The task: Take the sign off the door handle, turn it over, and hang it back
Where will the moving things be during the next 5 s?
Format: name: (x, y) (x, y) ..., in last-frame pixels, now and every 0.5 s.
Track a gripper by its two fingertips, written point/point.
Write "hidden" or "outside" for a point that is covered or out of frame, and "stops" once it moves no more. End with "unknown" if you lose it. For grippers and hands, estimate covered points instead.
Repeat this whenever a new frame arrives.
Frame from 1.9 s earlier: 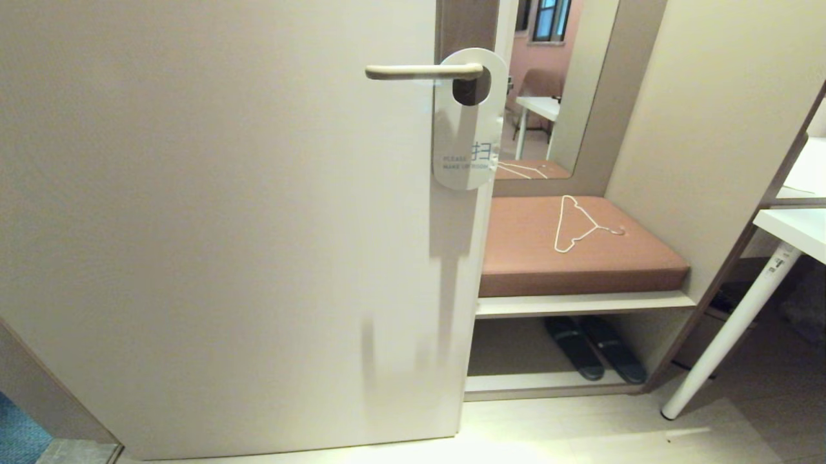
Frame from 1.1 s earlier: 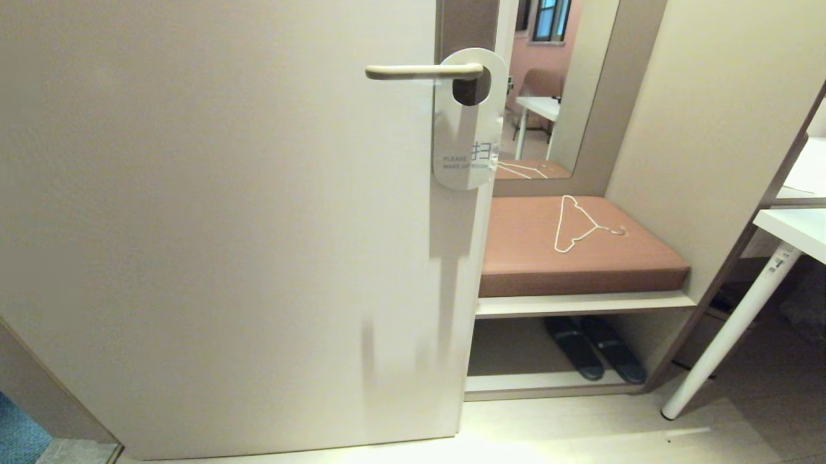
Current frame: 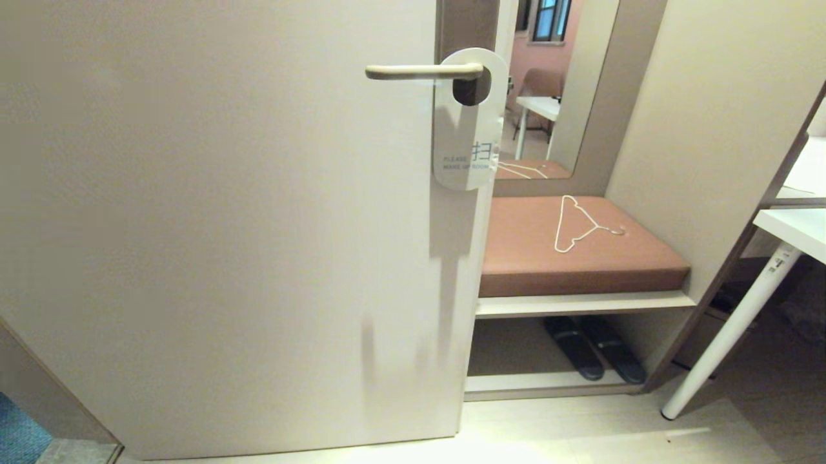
robot's right gripper: outside outside outside outside (772, 164)/(773, 164) (695, 149)/(695, 149) (639, 152)/(639, 151) (581, 138)/(580, 138) (531, 132)/(531, 132) (521, 138)/(521, 137) (507, 143)/(507, 141)

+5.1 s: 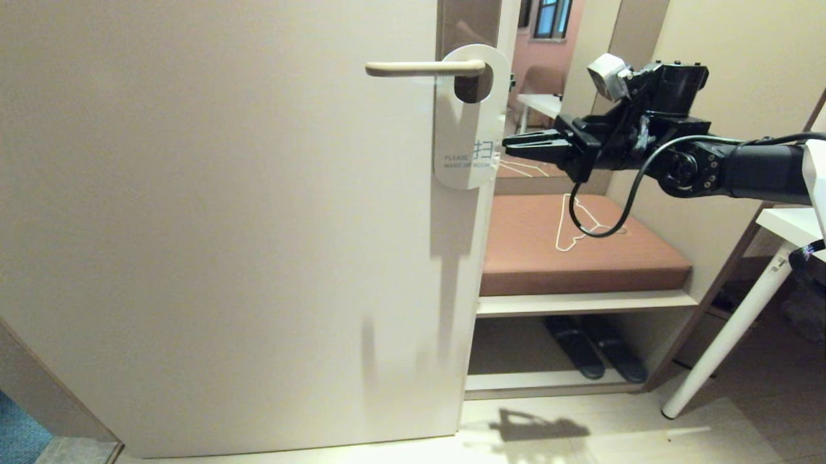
robot's right gripper: (507, 146)/(504, 139) (510, 163)/(500, 143) (515, 165)/(500, 140) (496, 163)/(479, 137) (479, 172)/(458, 145) (471, 177)/(450, 149) (462, 175)/(439, 144) (464, 175)/(444, 145) (472, 168)/(454, 149) (473, 156)/(456, 142) (475, 146)/(457, 130)

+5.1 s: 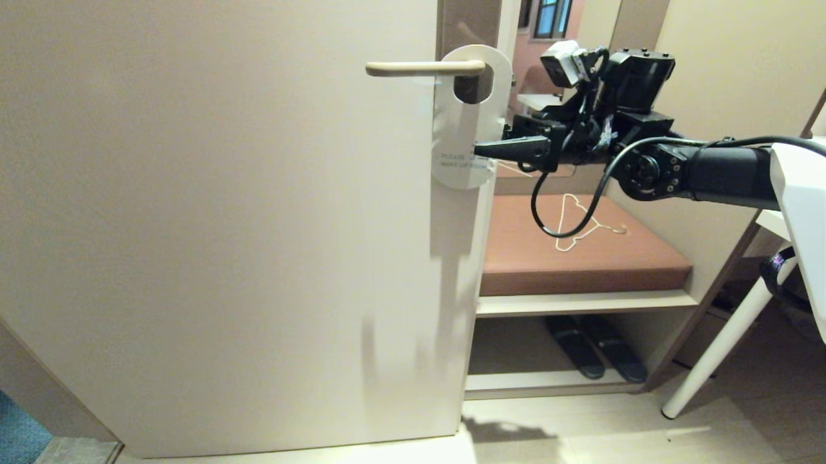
white door hanger sign: (471, 117) (472, 119) (472, 120) (472, 121) (468, 121) (465, 121) (462, 120) (458, 111) (458, 100) (460, 103) (452, 102)
robot's right gripper: (475, 145)/(457, 129) (473, 143)/(455, 125) (474, 137)/(455, 120) (471, 132)/(458, 121) (464, 127)/(463, 126) (463, 126)/(463, 126) (459, 135)/(459, 135) (455, 125)/(455, 125) (452, 112)/(453, 112) (457, 123)/(458, 122) (443, 116)/(444, 116)

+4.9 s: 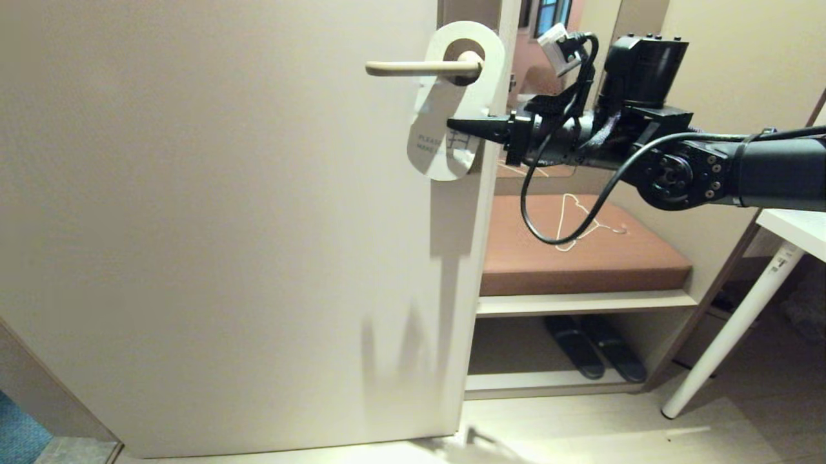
white door hanger sign: (456, 101) (443, 108) (430, 108) (415, 99) (400, 89) (393, 95) (369, 101) (365, 125) (401, 152) (503, 177) (614, 215)
robot's right gripper: (449, 117)/(449, 117) (436, 123)/(436, 123) (426, 124)/(427, 123) (408, 122)/(409, 122) (392, 101)/(393, 101) (387, 109)/(388, 109) (367, 114)/(368, 114) (357, 136)/(358, 135) (394, 169)/(394, 168) (502, 186)/(503, 185) (617, 206)/(618, 205)

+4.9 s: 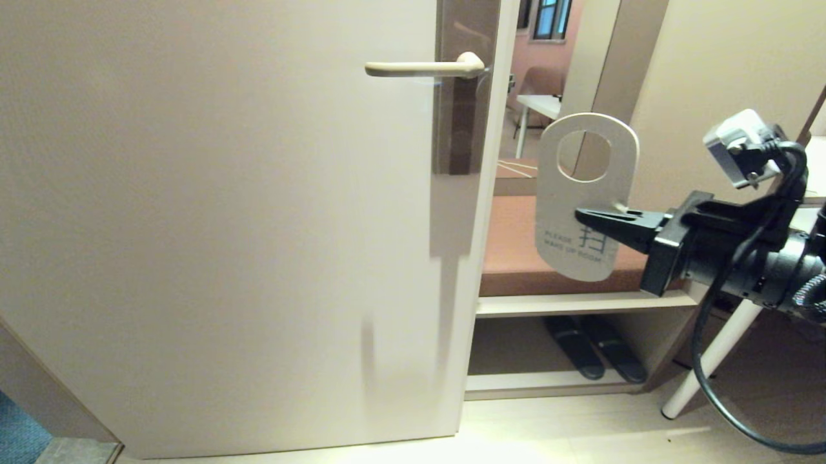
white door hanger sign: (586, 197) (693, 264) (800, 331) (819, 400) (825, 449) (825, 463) stops
robot's right gripper: (579, 208)/(580, 208) (722, 224)/(723, 224) (813, 338)/(814, 337) outside outside outside stops

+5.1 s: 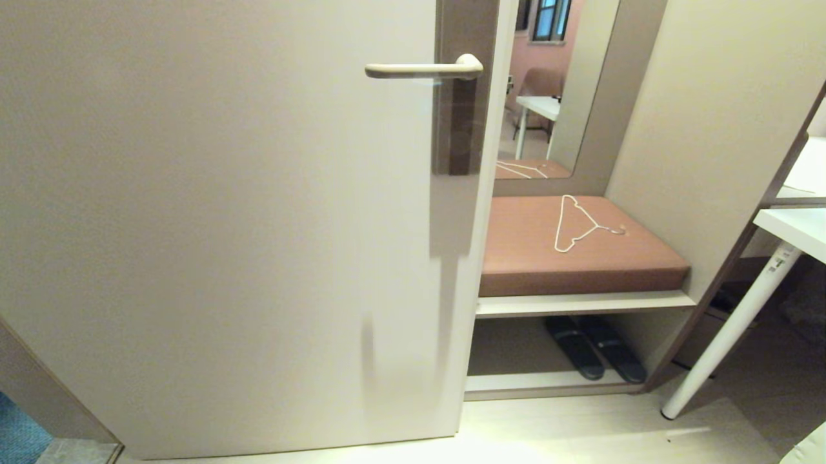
white door hanger sign: (825, 463) (825, 463) (825, 463) (825, 463) (825, 463) (825, 463) (825, 463) (821, 303) (749, 169) (661, 157) (573, 144)
robot's right gripper: outside outside outside outside outside outside outside outside (733, 183)/(734, 183) (633, 145)/(634, 144) (537, 123)/(538, 123)

